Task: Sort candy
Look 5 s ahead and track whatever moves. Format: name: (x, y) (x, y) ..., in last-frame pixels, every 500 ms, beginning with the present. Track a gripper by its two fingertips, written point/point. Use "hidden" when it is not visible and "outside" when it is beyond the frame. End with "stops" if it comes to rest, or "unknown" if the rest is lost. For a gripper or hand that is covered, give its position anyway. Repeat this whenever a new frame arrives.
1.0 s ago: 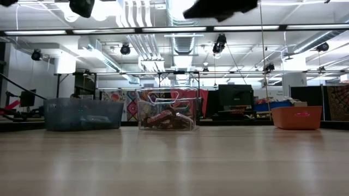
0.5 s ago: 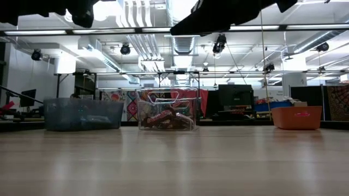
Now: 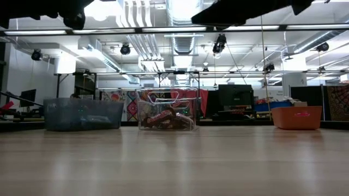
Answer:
robot's left gripper: outside (82, 7)/(76, 2) (79, 20)/(73, 16) (78, 30)/(71, 25) (79, 39)/(72, 34) stops
robot's right gripper: (191, 19)/(191, 19) (228, 22)/(228, 22) (259, 20)/(259, 20) (276, 27)/(276, 27) (269, 40)/(269, 40) (269, 42)/(269, 42) (270, 57)/(270, 57) stops

